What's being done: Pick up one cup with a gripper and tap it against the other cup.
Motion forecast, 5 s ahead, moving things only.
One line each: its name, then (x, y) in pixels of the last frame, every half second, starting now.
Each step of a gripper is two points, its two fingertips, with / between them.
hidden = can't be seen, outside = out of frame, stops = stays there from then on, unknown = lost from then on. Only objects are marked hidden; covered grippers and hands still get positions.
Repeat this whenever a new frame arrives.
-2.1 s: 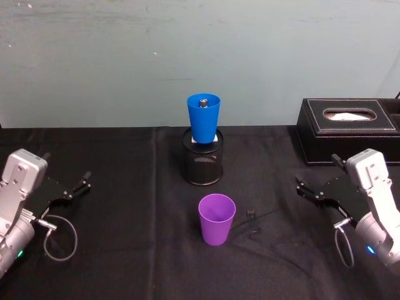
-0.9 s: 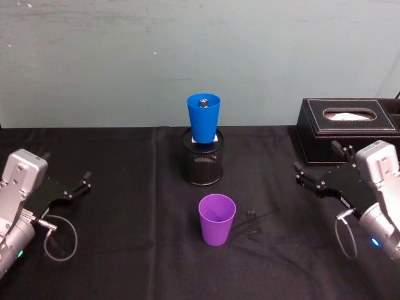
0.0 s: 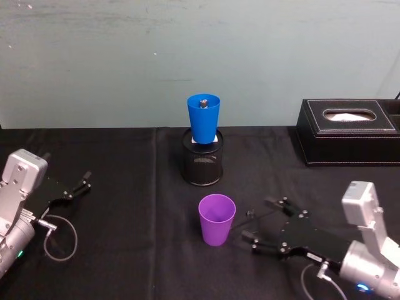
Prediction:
purple cup: (216, 219) (216, 219) (216, 219) (216, 219) (216, 219) (214, 203) (211, 178) (208, 163) stops
robot's right gripper: (244, 235)/(266, 202) (220, 242)/(239, 208) (210, 232)/(229, 201) (205, 227)/(226, 198) (205, 226)/(224, 198) (207, 221)/(222, 198) (206, 174)/(222, 153) (199, 164)/(214, 143) stops

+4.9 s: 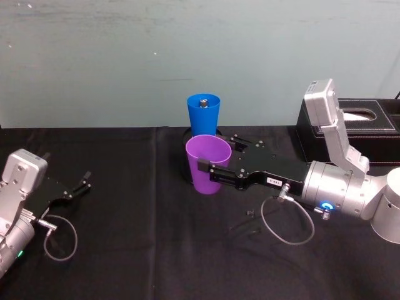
purple cup: (208, 163) (208, 163) (208, 163) (208, 163) (206, 158) (204, 151) (205, 140) (205, 131) (203, 121) (205, 119) (206, 118)
robot's right gripper: (199, 164)/(215, 142) (199, 164)/(215, 142) (199, 164)/(215, 142) (199, 164)/(215, 142) (196, 162)/(212, 142) (195, 149)/(212, 132) (195, 136)/(213, 122) (195, 126)/(213, 112) (193, 116)/(212, 103) (195, 114)/(214, 102) (197, 112)/(215, 100)

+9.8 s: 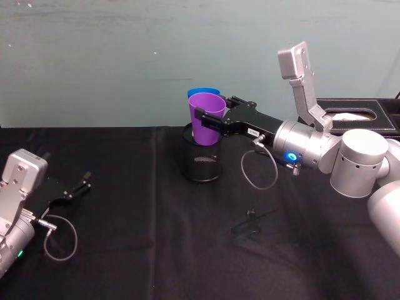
purple cup: (206, 118) (206, 118) (206, 118) (206, 118) (206, 118) (205, 120) (205, 133) (211, 170) (216, 204) (214, 209) (213, 213)
robot's right gripper: (197, 113)/(215, 100) (197, 113)/(215, 100) (196, 113)/(215, 100) (197, 113)/(215, 100) (196, 113)/(215, 100) (196, 114)/(215, 101) (194, 128)/(212, 113) (203, 172)/(220, 151) (207, 211)/(223, 186) (203, 215)/(220, 193) (204, 217)/(221, 197)

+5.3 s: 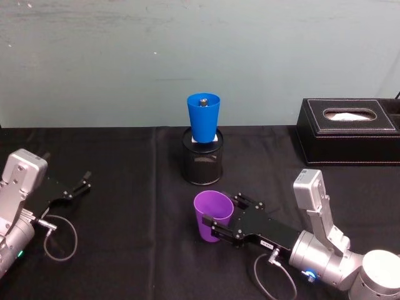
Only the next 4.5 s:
robot's right gripper: (204, 218)/(221, 198) (202, 221)/(223, 196) (201, 221)/(224, 192) (225, 181)/(254, 157) (272, 178)/(307, 164) stops

